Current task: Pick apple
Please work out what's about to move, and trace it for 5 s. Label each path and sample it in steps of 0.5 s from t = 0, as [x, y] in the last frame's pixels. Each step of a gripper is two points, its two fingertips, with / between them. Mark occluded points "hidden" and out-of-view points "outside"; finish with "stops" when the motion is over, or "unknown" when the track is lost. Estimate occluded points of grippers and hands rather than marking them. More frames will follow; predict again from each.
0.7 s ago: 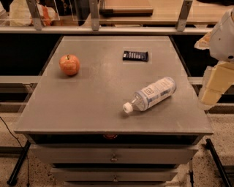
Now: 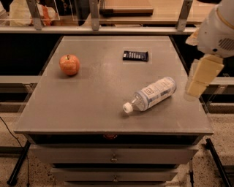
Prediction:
robot gripper: [190, 98]/[188, 42] [170, 87]/[176, 40] [150, 76]/[165, 38] [129, 78]/[147, 43] [109, 77]/[129, 46] [89, 75]/[113, 47] [73, 75]/[97, 49] [59, 76]/[83, 51] [56, 75]/[75, 56] [57, 74]/[70, 60] [61, 70]/[72, 56]

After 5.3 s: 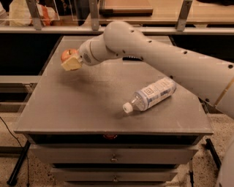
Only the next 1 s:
red apple: [71, 59] [72, 53] [70, 49]
robot gripper: [64, 67]/[75, 53] [64, 61]/[77, 46] [63, 58]/[76, 42]

